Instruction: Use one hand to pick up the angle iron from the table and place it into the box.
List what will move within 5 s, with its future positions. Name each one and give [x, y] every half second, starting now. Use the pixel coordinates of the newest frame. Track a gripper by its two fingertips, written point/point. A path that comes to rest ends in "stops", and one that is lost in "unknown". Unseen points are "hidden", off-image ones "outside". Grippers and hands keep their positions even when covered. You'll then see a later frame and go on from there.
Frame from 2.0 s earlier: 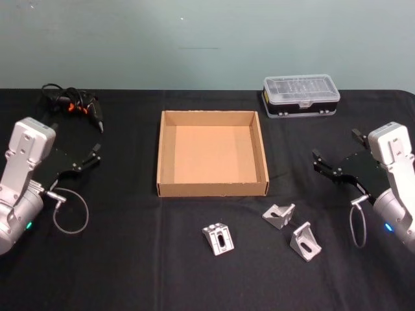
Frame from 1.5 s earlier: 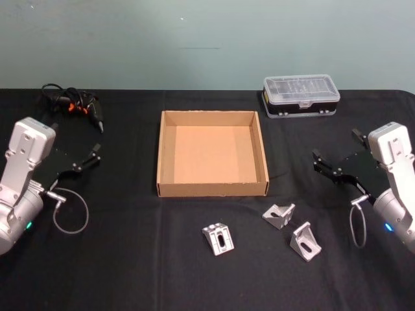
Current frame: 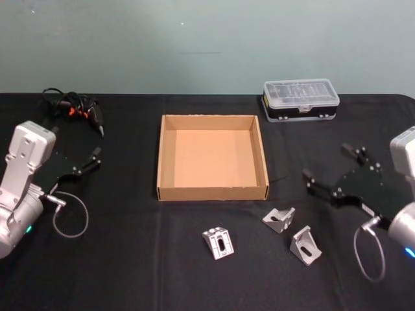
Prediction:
silver angle bracket: [305, 244] [305, 244] [305, 244] [305, 244] [305, 244] [305, 244] [305, 246] [303, 231] [302, 217] [300, 203] [273, 154]
robot's right gripper: [307, 173]/[344, 148] [298, 238]/[332, 211] [291, 247]/[324, 222] [286, 239]/[319, 215] [281, 238]/[314, 215] [282, 237]/[314, 214] [283, 236]/[312, 215] [290, 230]/[306, 219] [289, 227]/[305, 216] [283, 196]/[299, 184] [255, 145]/[270, 134]

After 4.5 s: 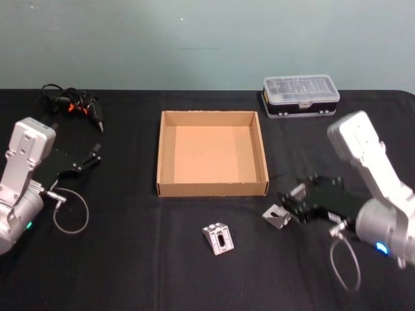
silver angle bracket: [300, 203] [273, 154] [244, 138] [229, 137] [220, 140] [209, 143] stops
robot's right gripper: [283, 196]/[299, 184] [255, 145]/[270, 134] [222, 128]/[236, 117] [210, 132]/[223, 123] [208, 133]/[224, 122] [203, 138]/[230, 118] [204, 138]/[232, 117] [214, 148]/[243, 123] [251, 188]/[282, 162] [264, 225]/[296, 202] [271, 228]/[303, 207]

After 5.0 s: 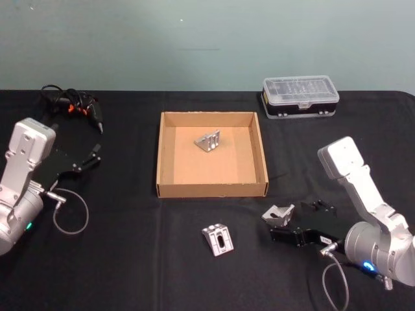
silver angle bracket: [279, 218] [279, 218] [279, 218] [279, 219] [275, 202] [270, 186] [262, 166] [251, 145] [244, 146] [240, 152] [239, 153]
robot's right gripper: [271, 228]/[303, 207] [271, 222]/[304, 201] [272, 220]/[301, 202] [278, 216]/[294, 206] [278, 215]/[294, 206] [272, 197]/[288, 187] [266, 156]/[281, 147] [251, 140]/[266, 132] [238, 144]/[252, 135] [235, 147]/[248, 138] [235, 148]/[248, 139]

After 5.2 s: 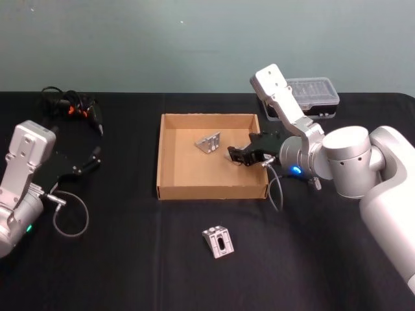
silver angle bracket: [219, 241] [219, 241] [219, 241] [219, 241] [219, 241] [219, 241] [219, 241] [219, 241] [218, 240] [217, 240] [216, 227]
robot's right gripper: [232, 149]/[250, 137] [227, 153]/[256, 134] [222, 152]/[250, 131] [215, 184]/[243, 156] [207, 221]/[236, 193] [204, 240]/[233, 212] [206, 249]/[237, 223] [202, 247]/[233, 222] [202, 245]/[230, 222] [208, 240]/[224, 227] [209, 239]/[224, 227]

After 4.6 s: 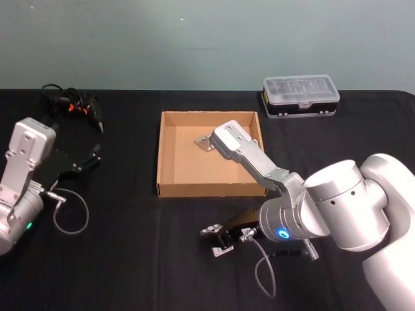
silver angle bracket: [217, 240] [216, 224] [214, 199] [209, 172] [204, 165] [207, 165] [211, 165] [212, 166] [212, 167] stops
robot's right gripper: [209, 239]/[224, 228] [209, 237]/[223, 225] [209, 195]/[224, 184] [202, 169]/[217, 159] [197, 160]/[211, 151] [200, 159]/[214, 150] [204, 162]/[218, 153] [200, 164]/[221, 151] [196, 166]/[226, 147] [199, 152]/[230, 130] [217, 158]/[251, 134]

